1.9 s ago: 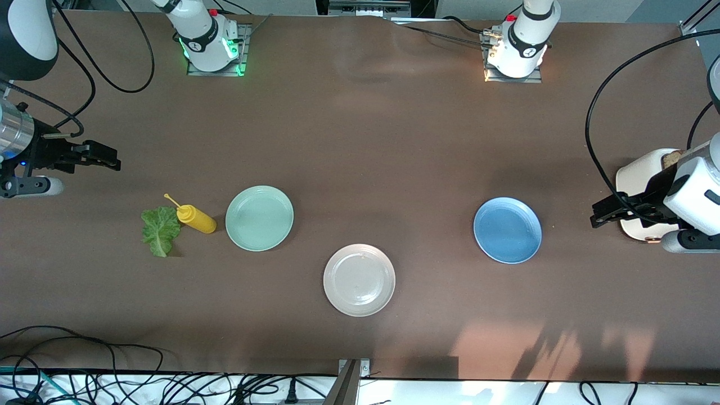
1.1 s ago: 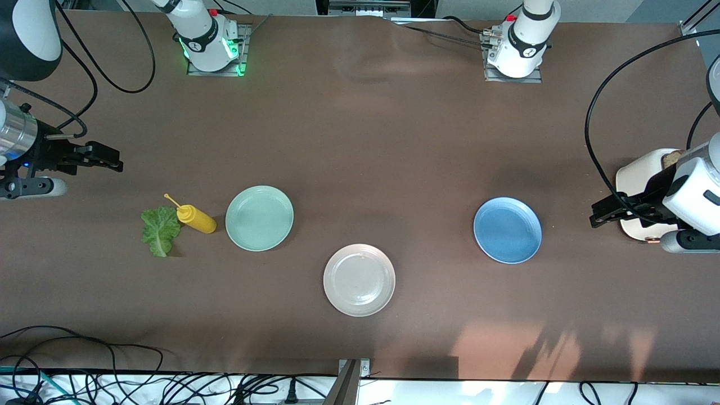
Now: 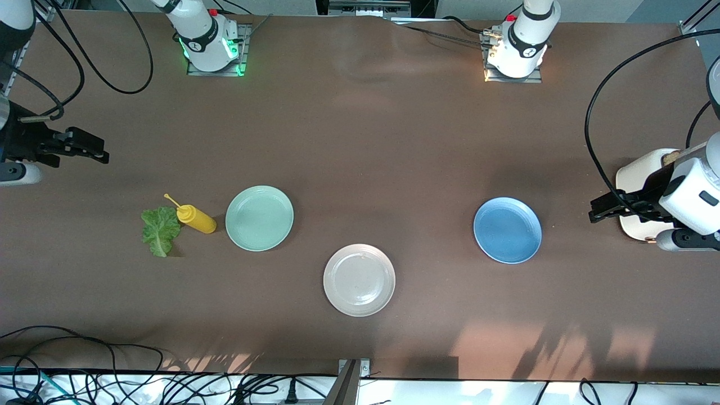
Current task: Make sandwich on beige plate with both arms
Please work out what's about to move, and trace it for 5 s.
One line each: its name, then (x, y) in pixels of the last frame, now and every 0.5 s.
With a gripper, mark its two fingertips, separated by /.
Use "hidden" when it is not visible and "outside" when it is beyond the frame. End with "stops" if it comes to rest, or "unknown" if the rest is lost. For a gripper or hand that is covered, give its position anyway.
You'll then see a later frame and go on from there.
robot's left gripper: (592, 217)/(637, 217) (596, 218)/(641, 217) (608, 219)/(653, 217) (614, 220)/(658, 216) (610, 219)/(653, 215) (611, 219)/(654, 215) (611, 220)/(654, 216) (613, 220)/(656, 216) (613, 220)/(656, 216) (615, 220)/(658, 216) (621, 221)/(664, 216)
robot's right gripper: (59, 163)/(104, 159) (66, 170)/(110, 167) (67, 169)/(111, 166) (78, 160)/(121, 157) (79, 154)/(122, 151) (66, 155)/(109, 153) (68, 156)/(111, 154) stops

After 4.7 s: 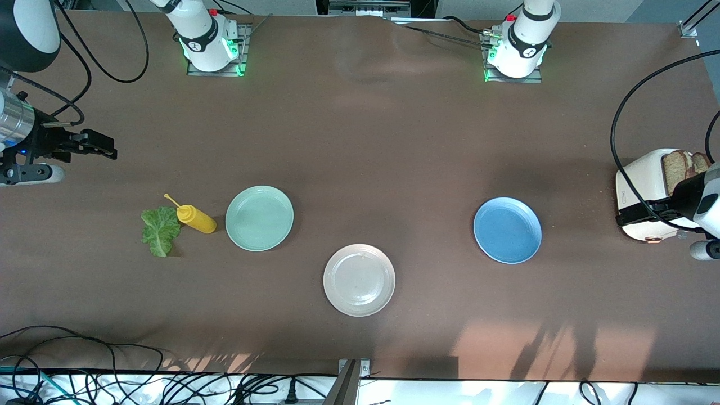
bread slice: (676, 172) (676, 172) (676, 172) (676, 172) (676, 172) (676, 172) (676, 174) (679, 175) (680, 181) (634, 192) (541, 217)
robot's left gripper: (619, 221)/(661, 216) (633, 221)/(675, 215) (676, 210)/(718, 205) (678, 197)/outside (666, 187)/(703, 187) (660, 172)/(694, 171) (675, 164)/(693, 163) (683, 166)/(688, 165) (697, 167)/(702, 167) (649, 171)/(653, 171) (537, 196)/(540, 195)

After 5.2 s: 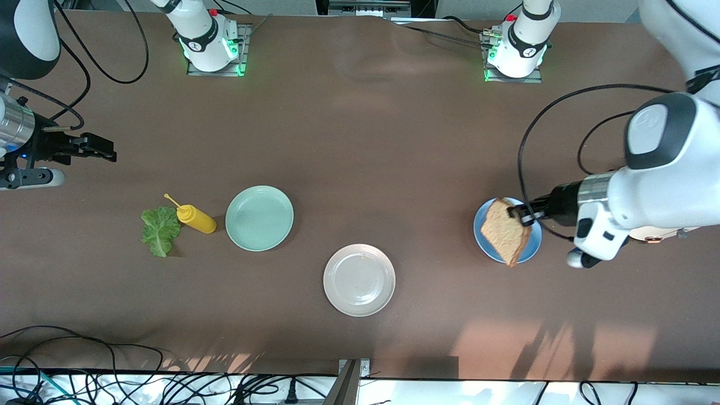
bread slice: (505, 232) (429, 266) (388, 282) (364, 287) (358, 286) (355, 284) (357, 284) (359, 279) stops
robot's left gripper: (507, 212)/(510, 210) (430, 245)/(433, 244) (387, 263)/(389, 261) (360, 268)/(362, 266) (355, 267)/(357, 266) (350, 265)/(351, 263) (347, 269)/(355, 261) (346, 262)/(367, 246) (382, 254)/(405, 238) (441, 252)/(469, 238) (524, 237)/(558, 222)

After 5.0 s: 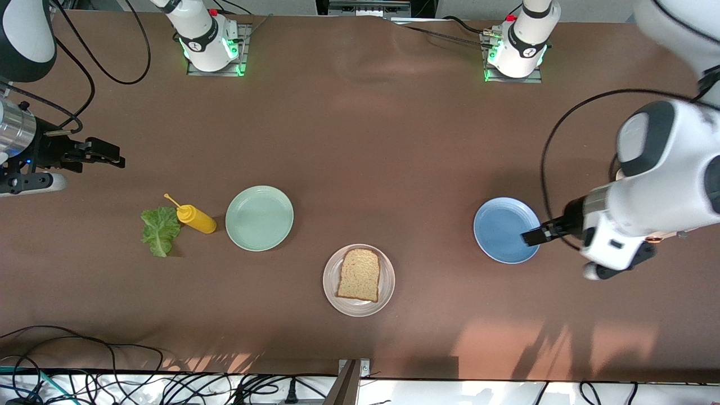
robot's left gripper: (525, 236)/(559, 222) (590, 221)/(629, 210) (630, 216)/(673, 211) (625, 216)/(669, 211) stops
robot's right gripper: (82, 169)/(121, 164) (93, 184)/(131, 180) (104, 212)/(140, 209) (119, 243)/(153, 238) (118, 248)/(150, 243) (132, 243)/(161, 239) (135, 241)/(162, 236) (144, 241)/(156, 238) (137, 231)/(138, 231) (130, 233)/(135, 231) (132, 240)/(155, 234)

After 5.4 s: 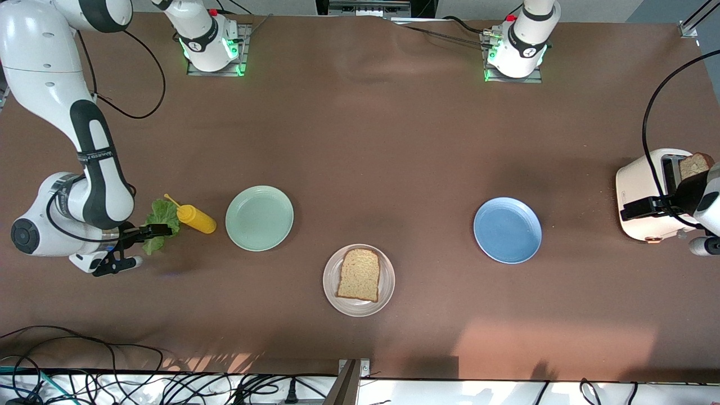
green lettuce leaf: (161, 224) (164, 220) (159, 214) (139, 209) (135, 203) (183, 207) (255, 226) (327, 245) (359, 267) (362, 281) (366, 281)
robot's left gripper: (623, 215)/(666, 212) (623, 215)/(666, 212) (623, 215)/(666, 212) (623, 215)/(666, 212) (623, 215)/(666, 211) (633, 215)/(676, 211) (645, 212)/(687, 209) stops
robot's right gripper: (143, 238)/(168, 232) (155, 236)/(162, 233) (149, 230)/(151, 229) (129, 230)/(131, 229) (123, 225)/(125, 224) (169, 230)/(171, 230) (229, 243)/(232, 243) (304, 254)/(306, 256) (335, 276)/(336, 277) (346, 284)/(346, 286) (342, 289)/(343, 291)

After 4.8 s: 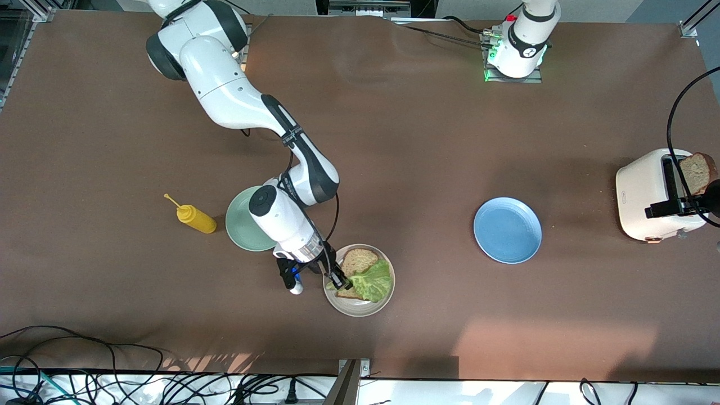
green lettuce leaf: (368, 280) (362, 283) (355, 291) stops
robot's left gripper: (648, 213)/(688, 208) (648, 213)/(688, 208) (648, 213)/(688, 209) (648, 213)/(688, 209) (646, 213)/(687, 209) (646, 214)/(686, 209) (650, 213)/(690, 208) (671, 208)/(711, 205) (707, 187)/outside (716, 173)/outside (700, 175)/outside
robot's right gripper: (348, 286)/(349, 288) (341, 289)/(343, 291) (333, 284)/(343, 297) (334, 263)/(355, 279) (317, 250)/(342, 267) (263, 234)/(293, 244) (216, 209)/(249, 202) (164, 207)/(190, 183) (154, 221)/(162, 188) (161, 224)/(162, 192) (184, 231)/(183, 201)

